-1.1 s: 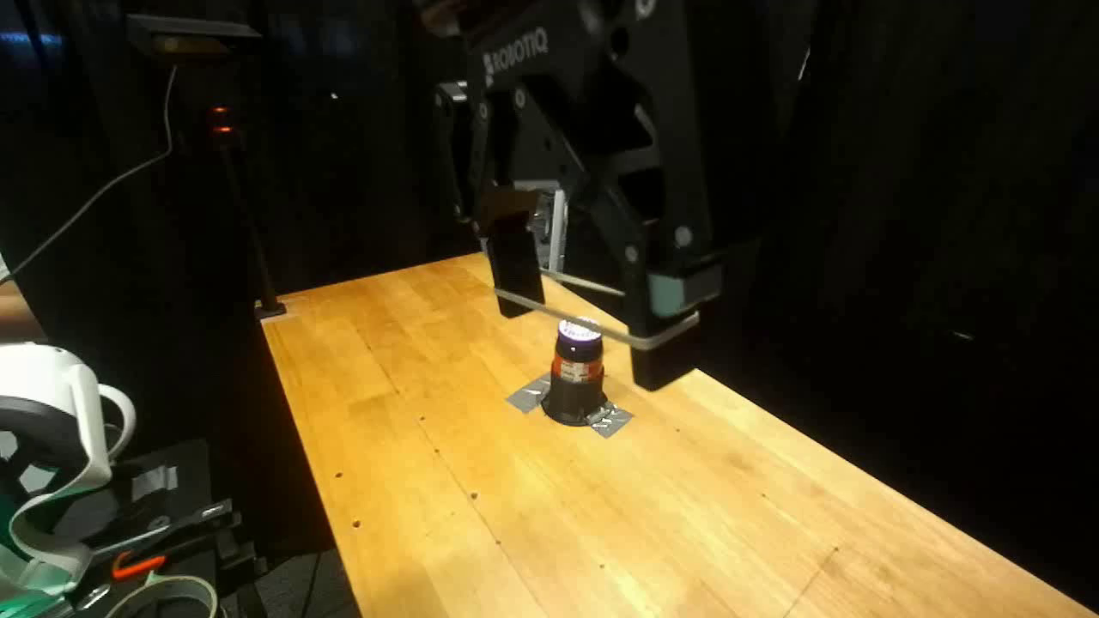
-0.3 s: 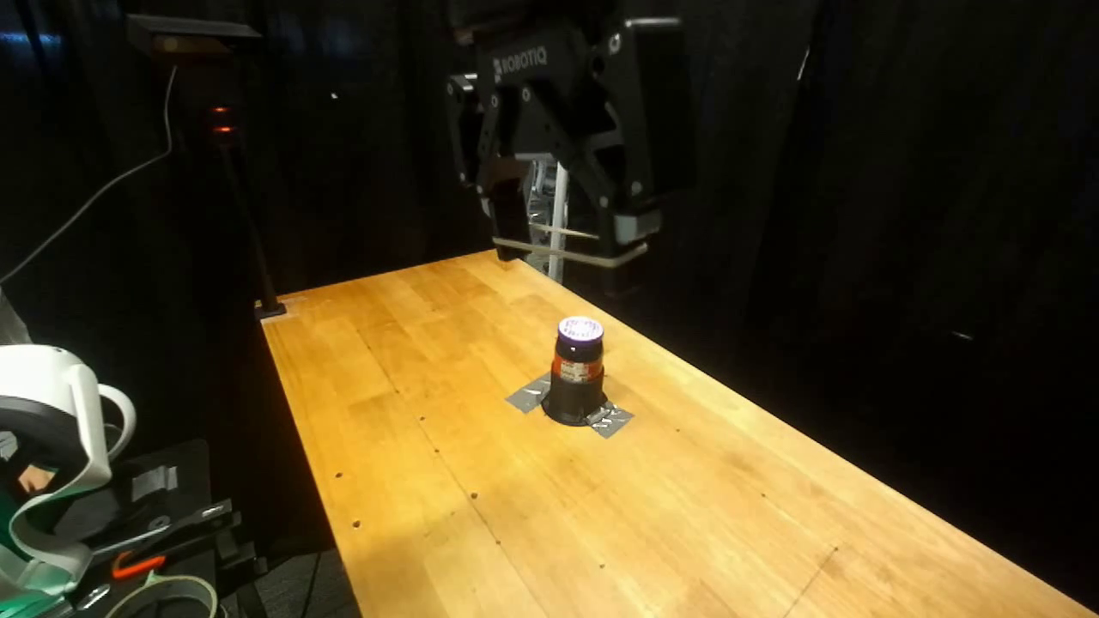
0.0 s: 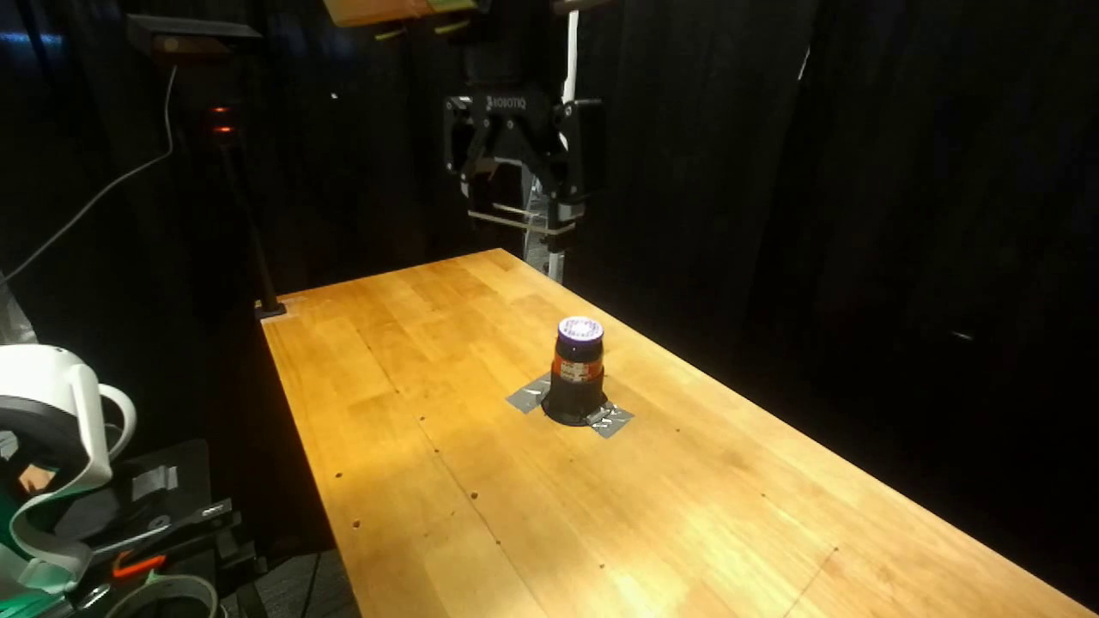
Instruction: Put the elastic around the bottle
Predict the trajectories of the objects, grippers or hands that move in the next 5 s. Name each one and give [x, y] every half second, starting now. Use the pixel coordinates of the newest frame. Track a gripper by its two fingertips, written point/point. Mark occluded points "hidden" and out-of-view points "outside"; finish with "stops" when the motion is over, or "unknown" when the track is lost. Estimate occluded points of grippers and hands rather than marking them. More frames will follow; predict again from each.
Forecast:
beige elastic band: [520, 218] [542, 266] [577, 306] [594, 309] [589, 309] [592, 320] [595, 332] [586, 339] [575, 351] [571, 361] [572, 364]
gripper: [563, 252]/[489, 230] [574, 294]/[514, 272] [605, 333]/[552, 309] [624, 329]/[575, 307] [611, 329]/[567, 303] [617, 347]/[574, 320] [618, 360]/[575, 333] [616, 356]/[572, 328] [594, 377]/[548, 347] [592, 387]/[545, 357] [589, 389]/[547, 364]

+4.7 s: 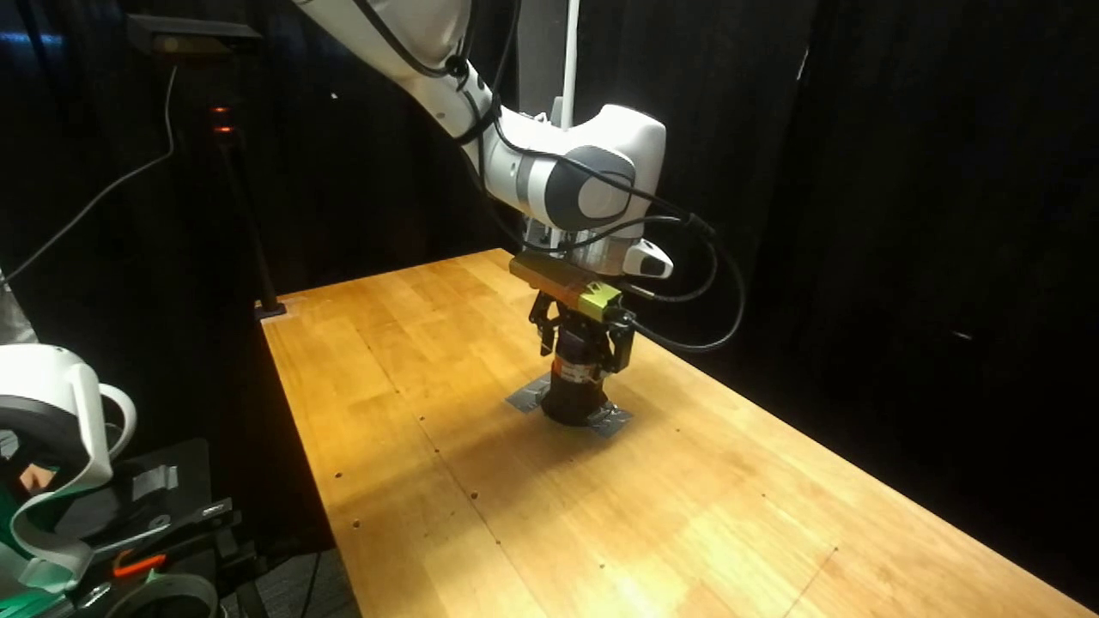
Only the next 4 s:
gripper: [594, 388]/[547, 358] [577, 391]/[548, 373] [570, 401]/[567, 398] [584, 391]/[579, 388] [576, 363]/[573, 360] [581, 374]/[576, 371] [578, 388]/[574, 386] [586, 363]/[581, 361] [582, 358]/[577, 355]

